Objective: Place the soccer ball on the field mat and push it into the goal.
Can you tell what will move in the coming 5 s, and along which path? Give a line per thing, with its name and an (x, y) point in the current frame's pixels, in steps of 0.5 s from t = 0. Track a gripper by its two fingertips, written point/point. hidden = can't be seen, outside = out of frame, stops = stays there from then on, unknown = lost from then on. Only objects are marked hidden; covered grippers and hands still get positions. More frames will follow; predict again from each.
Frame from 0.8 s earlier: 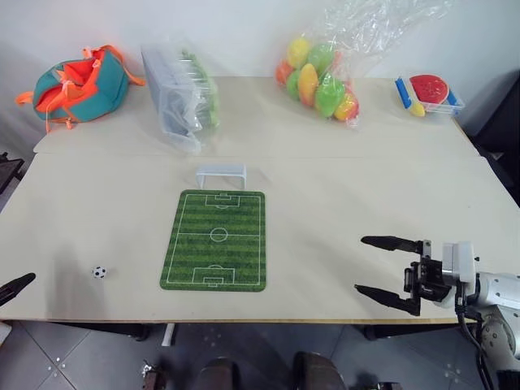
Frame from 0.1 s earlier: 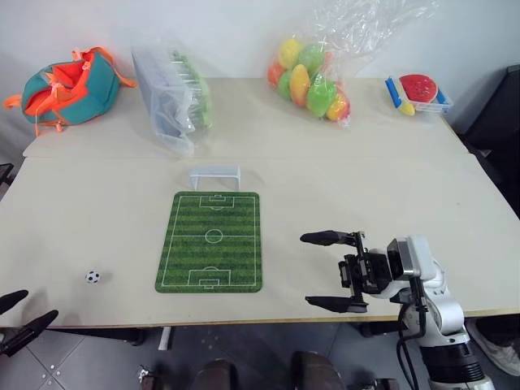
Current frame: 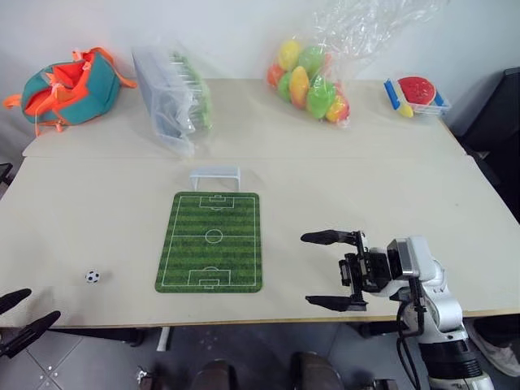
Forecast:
small black-and-white soccer ball: (93, 277) (90, 279) (91, 279) (111, 277) (152, 276) (193, 275) (210, 275) stops
left gripper: (31, 291)/(60, 313) (78, 265)/(102, 291) (95, 268)/(109, 280) (122, 268)/(129, 277) (164, 268)/(168, 279) (205, 267)/(207, 280) (220, 265)/(221, 281) (214, 258)/(216, 279) (207, 250)/(211, 278) (191, 251)/(194, 278) (207, 267)/(209, 282)
right gripper: (301, 238)/(305, 297) (303, 241)/(307, 297) (307, 241)/(308, 295) (312, 238)/(311, 292) (318, 239)/(316, 292) (324, 240)/(320, 292) (326, 241)/(321, 293) (324, 244)/(320, 295) (322, 246)/(318, 297) (325, 247)/(321, 299) (329, 249)/(324, 298)

